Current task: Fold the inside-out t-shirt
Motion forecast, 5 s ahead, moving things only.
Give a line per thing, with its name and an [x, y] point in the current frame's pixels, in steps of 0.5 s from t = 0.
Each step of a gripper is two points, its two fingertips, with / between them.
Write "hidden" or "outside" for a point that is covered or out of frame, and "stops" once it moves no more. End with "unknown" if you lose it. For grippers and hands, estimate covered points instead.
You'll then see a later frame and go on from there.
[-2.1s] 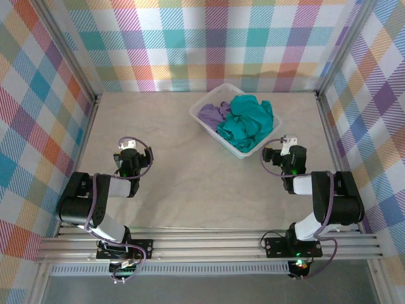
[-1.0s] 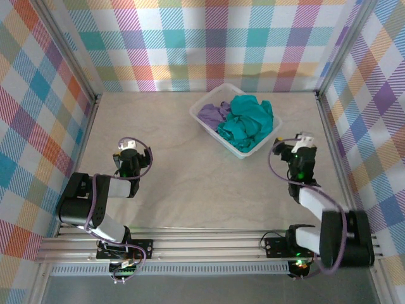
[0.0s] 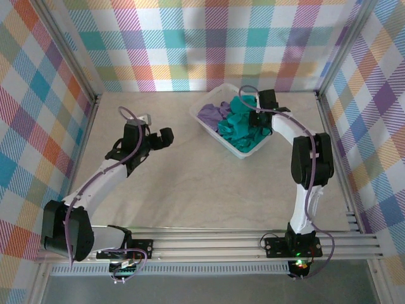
teal t-shirt: [246, 123] [230, 118] [190, 142] [159, 168] [159, 168] [159, 168] [159, 168] [159, 168] [164, 165] [181, 154] [198, 145]
white plastic basket: [235, 120] [235, 120] [235, 120] [249, 119] [282, 115] [316, 111] stops
purple garment: [223, 120] [223, 120] [225, 120] [241, 119] [277, 116] [313, 112] stops
robot's left gripper: [147, 137]/[168, 132] [128, 143]/[150, 134] [101, 152]/[121, 137] [115, 157]/[134, 144] [119, 158]/[138, 146] [121, 157]/[140, 145] [126, 164]/[145, 153] [122, 179]/[139, 167] [139, 171]/[139, 171] [128, 124]/[128, 124] [141, 115]/[142, 115]
robot's right gripper: [252, 119]/[258, 119] [240, 64]/[240, 64] [177, 97]/[181, 95] [208, 133]/[223, 124] [246, 129]/[249, 128] [285, 117]/[288, 116] [269, 116]/[285, 111] [183, 170]/[194, 164] [180, 158]/[180, 158] [230, 105]/[230, 105] [230, 97]/[236, 95]

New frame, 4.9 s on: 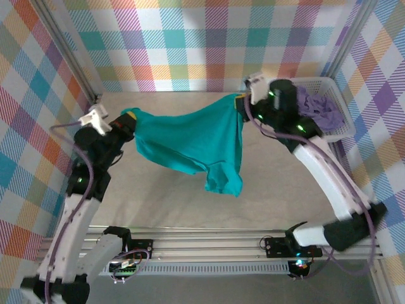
teal t-shirt: [198, 141] [199, 163] [199, 163] [199, 160] [193, 149] [195, 142] [215, 154] [218, 159] [222, 165] [224, 166] [219, 143]
robot's left gripper: [133, 114]/[133, 113] [160, 134]/[162, 133] [159, 132]/[161, 131] [159, 130]/[161, 128] [157, 112]/[158, 112] [160, 103]/[160, 103] [217, 132]/[219, 132] [206, 151]/[216, 153] [164, 169]/[175, 164] [172, 172]/[174, 171] [165, 137]/[165, 137]
robot's right gripper: [237, 98]/[239, 97] [226, 164]/[239, 161] [217, 185]/[229, 180] [211, 187]/[212, 186] [248, 118]/[248, 118] [257, 98]/[258, 97] [257, 128]/[269, 126] [264, 131]/[279, 130] [246, 168]/[260, 169] [250, 173]/[257, 174] [259, 130]/[259, 130]

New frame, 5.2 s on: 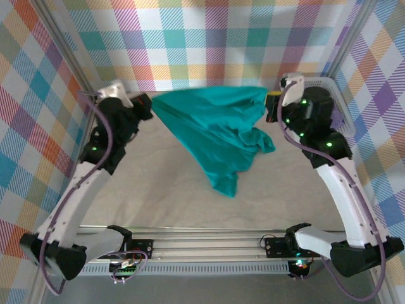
teal t-shirt: [216, 128] [201, 117] [206, 108] [187, 85] [192, 147] [193, 149] [193, 150] stops
robot's left gripper: [145, 95]/[145, 95] [99, 69]/[100, 69] [119, 45]/[119, 45] [105, 81]/[105, 81] [157, 195]/[158, 195] [169, 178]/[182, 180] [212, 173]/[219, 178] [211, 162]/[212, 162] [202, 149]/[202, 149] [204, 152]/[204, 153] [204, 149]/[204, 149]
robot's right gripper: [269, 94]/[269, 94] [287, 80]/[287, 80] [260, 47]/[261, 46] [260, 56]/[261, 56] [246, 156]/[246, 156] [248, 157]/[249, 157] [249, 153]/[250, 153] [224, 175]/[235, 166] [202, 185]/[207, 177] [195, 161]/[199, 156] [194, 155]/[198, 150]

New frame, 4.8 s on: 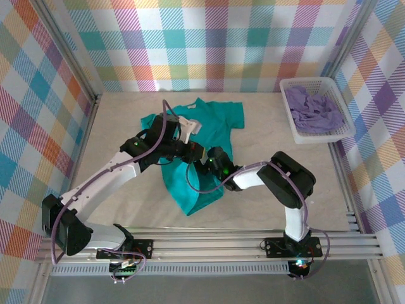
teal t-shirt: [194, 151] [198, 150] [202, 146] [199, 145] [193, 148] [190, 143] [188, 141] [187, 139] [195, 154] [192, 155] [191, 152]
robot's left gripper: [204, 152]/[205, 152] [197, 146]/[197, 146] [200, 143]/[200, 143] [206, 125]/[206, 125] [203, 119]/[204, 119] [212, 121]/[212, 121] [188, 107]/[189, 107] [127, 112]/[127, 112] [154, 116]/[154, 116] [147, 118]/[147, 118] [154, 117]/[154, 117]
robot's right gripper: [194, 157]/[199, 152] [199, 155]/[204, 151] [190, 148]/[195, 145] [192, 148]/[197, 142] [191, 161]/[197, 149] [186, 147]/[192, 134] [193, 146]/[193, 146] [201, 151]/[201, 151] [185, 145]/[185, 144] [188, 125]/[188, 125] [181, 163]/[182, 161]

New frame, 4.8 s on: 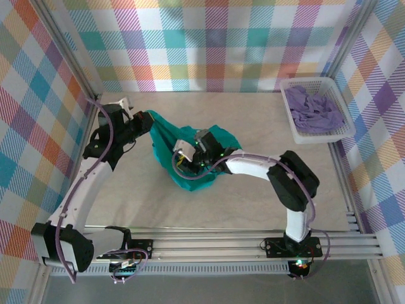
teal t-shirt: [190, 152] [192, 153] [190, 151] [187, 150] [187, 145] [187, 140] [189, 134] [192, 129] [191, 133] [189, 138] [186, 144]
robot's left gripper: [151, 117]/[151, 117] [157, 119]/[157, 119] [168, 113]/[168, 113] [172, 116]/[172, 116] [168, 120]/[168, 120] [170, 119]/[170, 119] [188, 108]/[189, 108] [184, 100]/[184, 100] [174, 104]/[175, 104] [157, 108]/[158, 108] [146, 114]/[146, 114]
robot's right gripper: [178, 163]/[180, 160] [185, 153]/[186, 149] [179, 162]/[183, 150] [176, 163]/[179, 148] [186, 147]/[192, 135] [186, 144]/[193, 132] [184, 136]/[192, 124] [188, 135]/[197, 123] [196, 144]/[202, 136] [199, 146]/[200, 145] [186, 145]/[186, 145]

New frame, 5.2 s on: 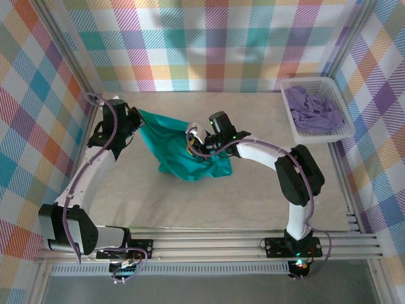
teal t-shirt: [184, 148] [184, 144] [189, 136] [189, 154] [193, 150] [201, 140] [197, 140] [199, 139] [199, 136] [199, 159] [202, 165]
robot's left gripper: [137, 115]/[137, 115] [141, 127]/[141, 127] [145, 154]/[145, 154] [159, 141]/[170, 134] [186, 135]/[186, 135] [179, 159]/[183, 156] [162, 151]/[173, 147] [178, 137]/[182, 136] [167, 143]/[167, 143] [165, 172]/[172, 169] [173, 155]/[187, 154]
robot's right gripper: [187, 148]/[187, 148] [188, 126]/[188, 125] [198, 103]/[199, 102] [195, 122]/[196, 121] [200, 116]/[201, 115] [199, 105]/[199, 105] [198, 107]/[199, 106] [199, 107]/[199, 106] [210, 94]/[210, 94] [216, 144]/[216, 144] [218, 175]/[218, 175]

